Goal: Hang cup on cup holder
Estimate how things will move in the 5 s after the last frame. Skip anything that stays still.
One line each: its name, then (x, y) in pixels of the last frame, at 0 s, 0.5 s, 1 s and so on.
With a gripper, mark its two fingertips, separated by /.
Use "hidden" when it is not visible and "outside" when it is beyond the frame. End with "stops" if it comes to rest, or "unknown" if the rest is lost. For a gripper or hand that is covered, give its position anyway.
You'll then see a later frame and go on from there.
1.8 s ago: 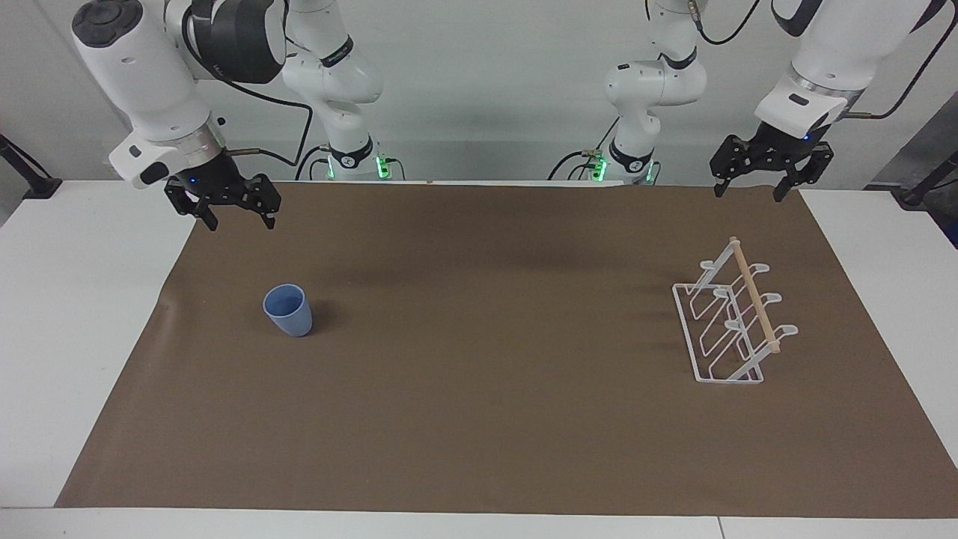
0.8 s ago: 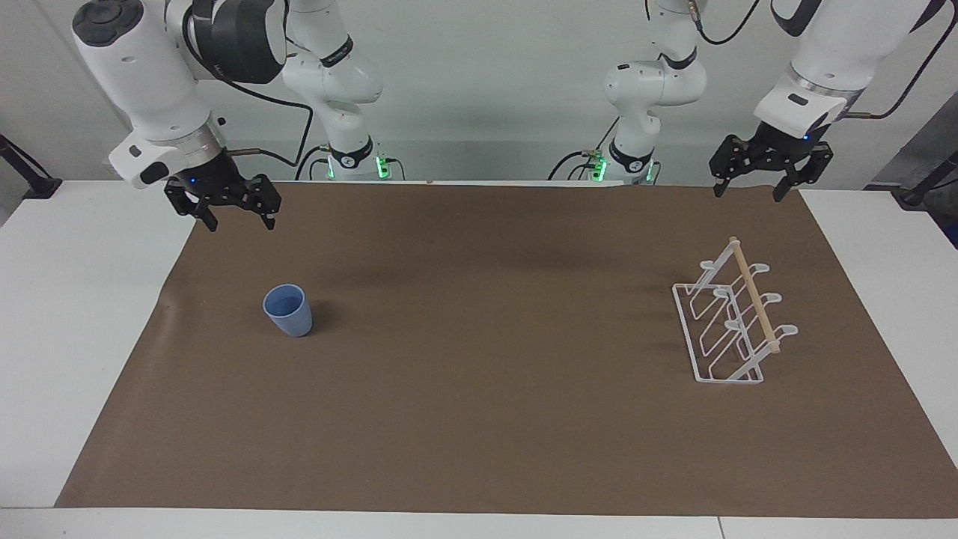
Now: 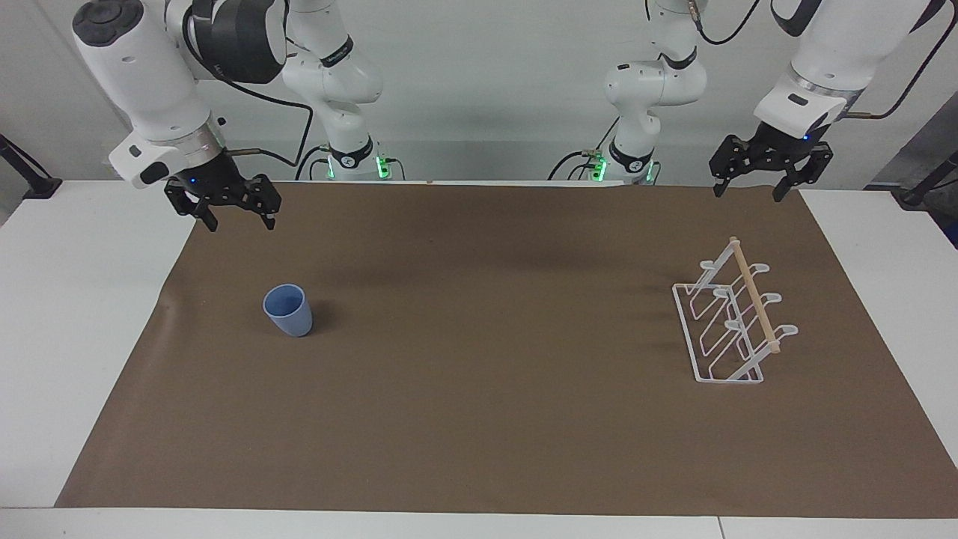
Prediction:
robot's right gripper: (214, 226)/(268, 224) (214, 226)/(268, 224) (214, 226)/(268, 224) (214, 235)/(268, 234) (234, 261)/(285, 259) (260, 298)/(307, 295) (281, 305)/(325, 301) (284, 303)/(327, 300) (297, 306)/(317, 306) (305, 306)/(307, 306) (316, 300)/(318, 300)

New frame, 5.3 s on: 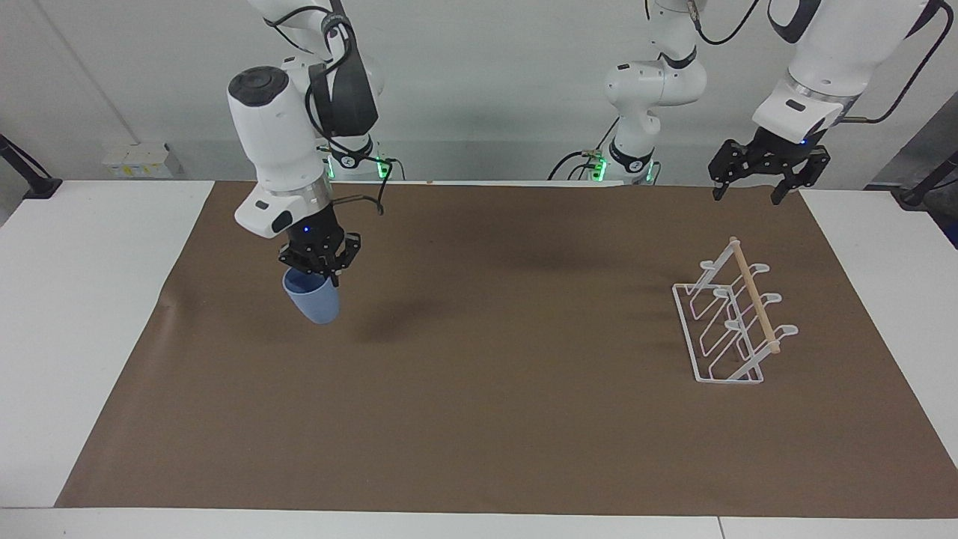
blue cup: (311, 295) (396, 262) (439, 249) (551, 210) (587, 192) (596, 189) stops
robot's left gripper: (720, 196)/(774, 198) (731, 196)/(785, 198) (706, 188)/(758, 214) (629, 182)/(665, 219) (604, 188)/(629, 224) (614, 193)/(630, 228) (610, 193)/(627, 229) (600, 188)/(617, 225) (587, 181)/(605, 219) stops
robot's right gripper: (330, 284)/(333, 283) (410, 238)/(412, 237) (503, 210)/(506, 208) (577, 176)/(579, 175) (599, 165)/(600, 163) stops

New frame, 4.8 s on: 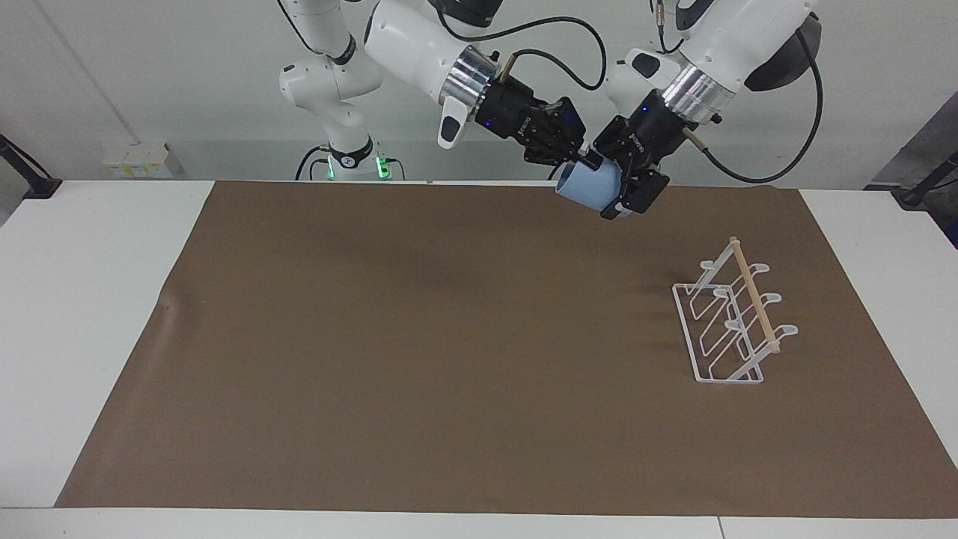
blue cup: (597, 186) (600, 186) (600, 186) (600, 186) (596, 190) (595, 192) (612, 198) (663, 209) (735, 219) (763, 264) (777, 299)
robot's left gripper: (588, 183)/(604, 218) (590, 182)/(606, 218) (590, 182)/(606, 218) (590, 182)/(606, 218) (591, 182)/(607, 217) (594, 186)/(609, 219) (604, 190)/(620, 222) (666, 201)/(686, 231) (734, 207)/(755, 230) (763, 248)/(777, 274) (785, 286)/(797, 311)
robot's right gripper: (598, 166)/(600, 164) (600, 166)/(601, 165) (600, 166)/(601, 165) (600, 166)/(602, 165) (600, 166)/(602, 165) (584, 175)/(606, 153) (576, 176)/(604, 146) (553, 195)/(588, 158) (480, 244)/(529, 209) (399, 269)/(450, 245) (288, 274)/(341, 263)

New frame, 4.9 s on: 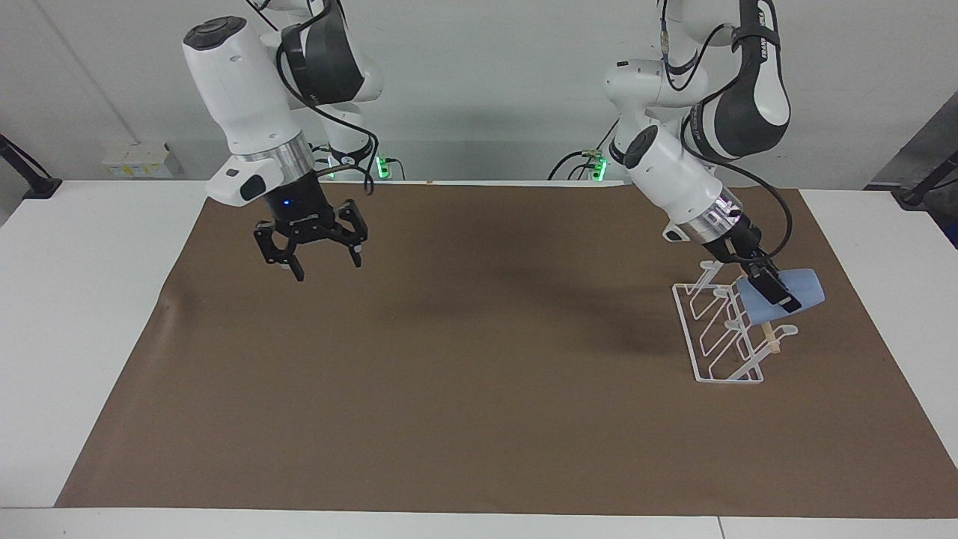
blue cup: (780, 296) (765, 310) (758, 317) (764, 313) (764, 308) (759, 308) (733, 328) (714, 343) stops
robot's left gripper: (782, 281)/(795, 306) (768, 304)/(771, 326) (772, 301)/(778, 323) (777, 295)/(780, 318) (768, 295)/(770, 319) (768, 295)/(770, 320) (767, 295)/(767, 321) (766, 292)/(764, 323) (753, 284)/(782, 311) (732, 258)/(780, 281) (719, 228)/(773, 240)
robot's right gripper: (300, 276)/(353, 264) (281, 270)/(335, 260) (268, 265)/(320, 258) (255, 259)/(306, 254) (242, 259)/(293, 254) stops

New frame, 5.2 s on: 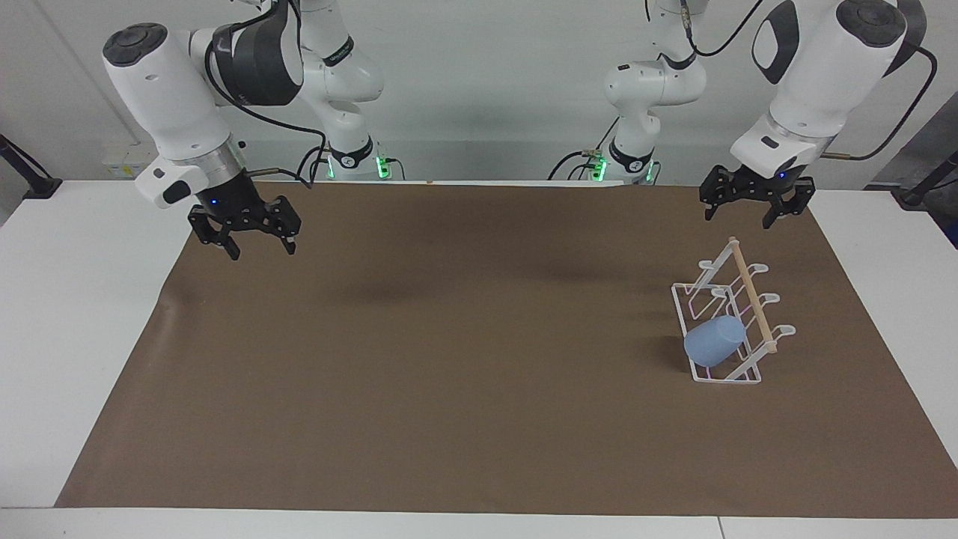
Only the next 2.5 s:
robot's left gripper: (711, 217)/(765, 225) (728, 189)/(782, 193) (736, 185)/(789, 189) (736, 185)/(789, 189) (736, 187)/(789, 190) (749, 187)/(802, 193)

